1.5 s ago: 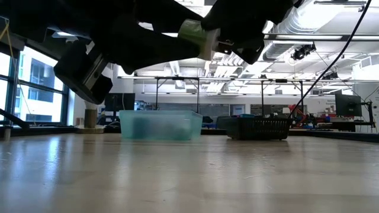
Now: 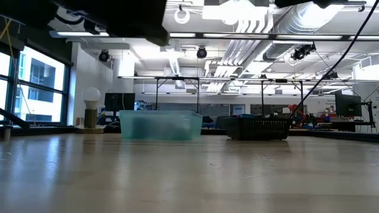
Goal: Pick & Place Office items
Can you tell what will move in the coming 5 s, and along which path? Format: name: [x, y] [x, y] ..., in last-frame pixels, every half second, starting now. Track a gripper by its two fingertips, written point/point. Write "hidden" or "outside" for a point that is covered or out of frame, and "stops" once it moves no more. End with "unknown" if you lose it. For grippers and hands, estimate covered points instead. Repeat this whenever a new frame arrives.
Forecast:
small green and clear plastic case: hidden hidden [184, 100] [174, 109] [175, 109] [164, 126] [157, 131] stops
robot's left gripper: [154, 33]/[163, 33] [152, 56]/[162, 58] [182, 95]/[190, 93] [173, 109]/[181, 108] [175, 107]/[183, 106] [174, 108]/[186, 105] [181, 81]/[192, 79] [175, 42]/[177, 35] [171, 33]/[173, 17] [140, 26]/[140, 23] [76, 23]/[76, 23]
robot's right gripper: outside/[276, 7] outside/[284, 3] outside/[282, 7] [291, 7]/[281, 27] [297, 7]/[285, 28] [297, 7]/[284, 27] [297, 7]/[285, 28] outside/[277, 24] [255, 20]/[252, 36] [277, 51]/[277, 51] [314, 8]/[314, 8]

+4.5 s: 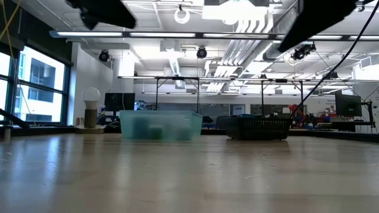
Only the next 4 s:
robot's left gripper: [140, 26]/[140, 23] [76, 23]/[76, 23] [91, 75]/[91, 75] [93, 65]/[93, 65] [85, 64]/[85, 64] [79, 58]/[79, 58] [77, 48]/[77, 48] [92, 59]/[92, 59] [92, 59]/[92, 59]
robot's right gripper: [277, 51]/[277, 51] [314, 8]/[314, 8] [319, 33]/[319, 33] [321, 40]/[321, 40] [327, 35]/[327, 35] [322, 35]/[322, 35] [332, 32]/[331, 32] stops

